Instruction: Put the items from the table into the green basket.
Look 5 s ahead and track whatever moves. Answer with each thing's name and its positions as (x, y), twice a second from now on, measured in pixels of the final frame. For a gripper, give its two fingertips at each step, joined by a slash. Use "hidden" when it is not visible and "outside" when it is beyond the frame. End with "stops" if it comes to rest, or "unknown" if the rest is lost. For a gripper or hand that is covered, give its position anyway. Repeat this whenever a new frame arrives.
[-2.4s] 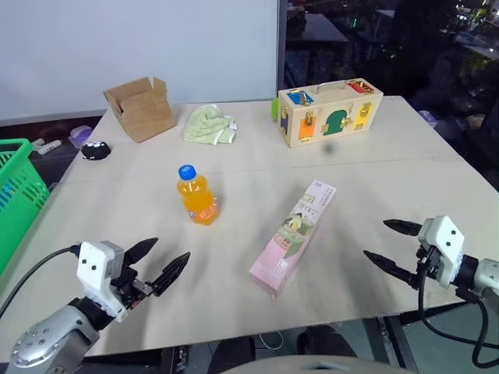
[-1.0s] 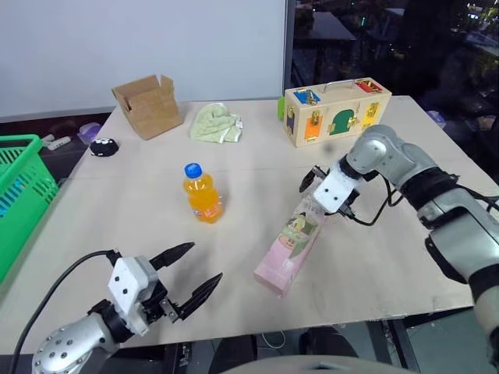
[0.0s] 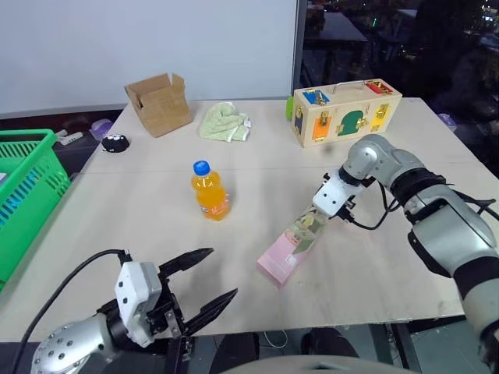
long pink carton: (302, 232) (301, 194) (304, 147) (258, 139) (251, 145) (174, 102) (35, 67) hidden hidden hidden hidden
orange soda bottle with blue cap: (211, 192) (209, 192) (204, 194) (199, 196) (198, 197) (197, 197) (210, 191) (214, 189) (214, 189) (214, 189) (221, 188)
left gripper: (214, 249)/(238, 289) (219, 211)/(247, 244) (219, 170)/(249, 185) (228, 139)/(249, 144) (227, 138)/(246, 139) (157, 97)/(170, 90) outside outside outside outside (132, 161)/(167, 178)
right gripper: (313, 204)/(328, 216) (319, 180)/(325, 198) (331, 158)/(323, 179) (305, 162)/(289, 186) (293, 166)/(283, 199) (283, 150)/(275, 186) (241, 134)/(225, 174) (217, 134)/(202, 180) (202, 135)/(190, 185) (192, 129)/(178, 184) (247, 150)/(236, 192)

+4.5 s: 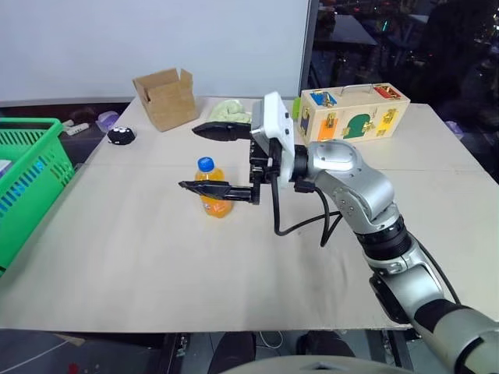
orange soda bottle with blue cap: (214, 189) (221, 188) (203, 198) (194, 196) (108, 132) hidden hidden hidden hidden hidden hidden
left gripper: outside (132, 161)/(167, 178) (199, 182)/(221, 203) (195, 179)/(217, 196) (105, 111)/(131, 119) outside outside outside outside outside outside
right gripper: (192, 129)/(178, 184) (247, 150)/(236, 192) (301, 170)/(288, 207) (302, 171)/(288, 208) (283, 163)/(271, 203) (244, 146)/(234, 192) (239, 149)/(230, 196) (231, 146)/(222, 194) (225, 146)/(216, 195) (220, 142)/(209, 192) (223, 141)/(211, 191)

